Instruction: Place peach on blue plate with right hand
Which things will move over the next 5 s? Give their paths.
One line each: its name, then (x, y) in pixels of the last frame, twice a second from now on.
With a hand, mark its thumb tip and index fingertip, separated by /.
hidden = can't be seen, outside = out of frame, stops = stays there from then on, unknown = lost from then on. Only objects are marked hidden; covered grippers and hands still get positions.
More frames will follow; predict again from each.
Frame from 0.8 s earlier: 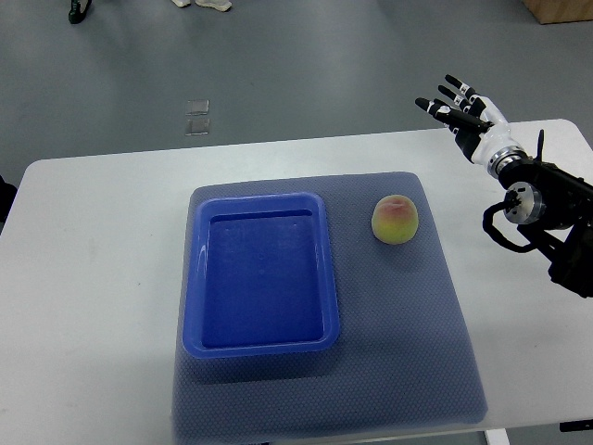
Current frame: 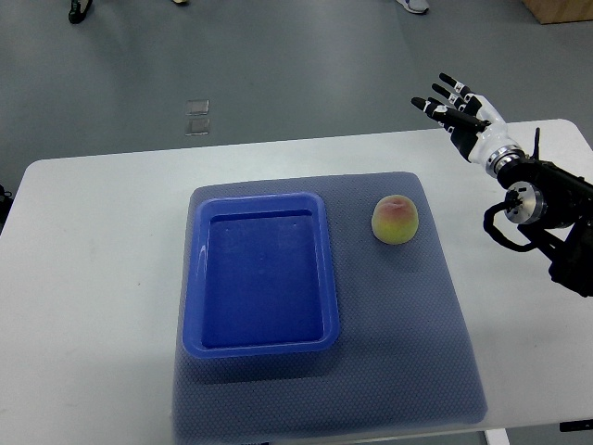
peach: (395, 220) (395, 220) (395, 220) (395, 220) (395, 220) (394, 220) (393, 220) (388, 209) (305, 192) (270, 199) (269, 212)
five-fingered robot hand: (413, 101)/(441, 76) (412, 95)/(440, 70) (410, 90)/(439, 64) (391, 108)/(410, 62) (377, 177)/(357, 121) (383, 208)/(353, 160) (393, 226)/(362, 190) (396, 230)/(363, 202) (315, 216)/(279, 188) (280, 223)/(244, 195) (280, 235)/(243, 208)

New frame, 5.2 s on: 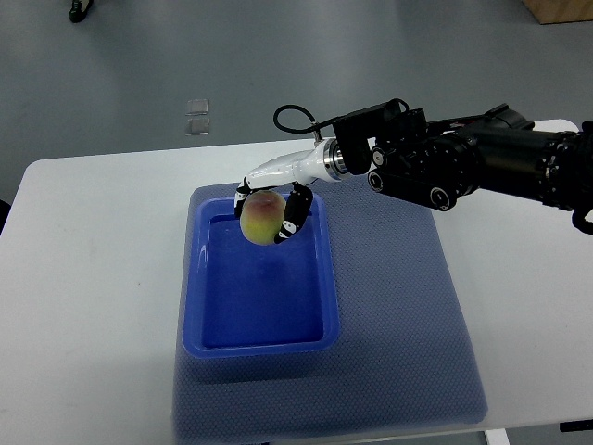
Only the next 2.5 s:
peach: (264, 218) (261, 256) (253, 248) stops
five-fingered robot hand: (277, 241)/(237, 215) (291, 257)/(231, 217) (249, 220)/(193, 166) (336, 131)/(338, 81) (398, 96)/(429, 63) (418, 96)/(451, 78)

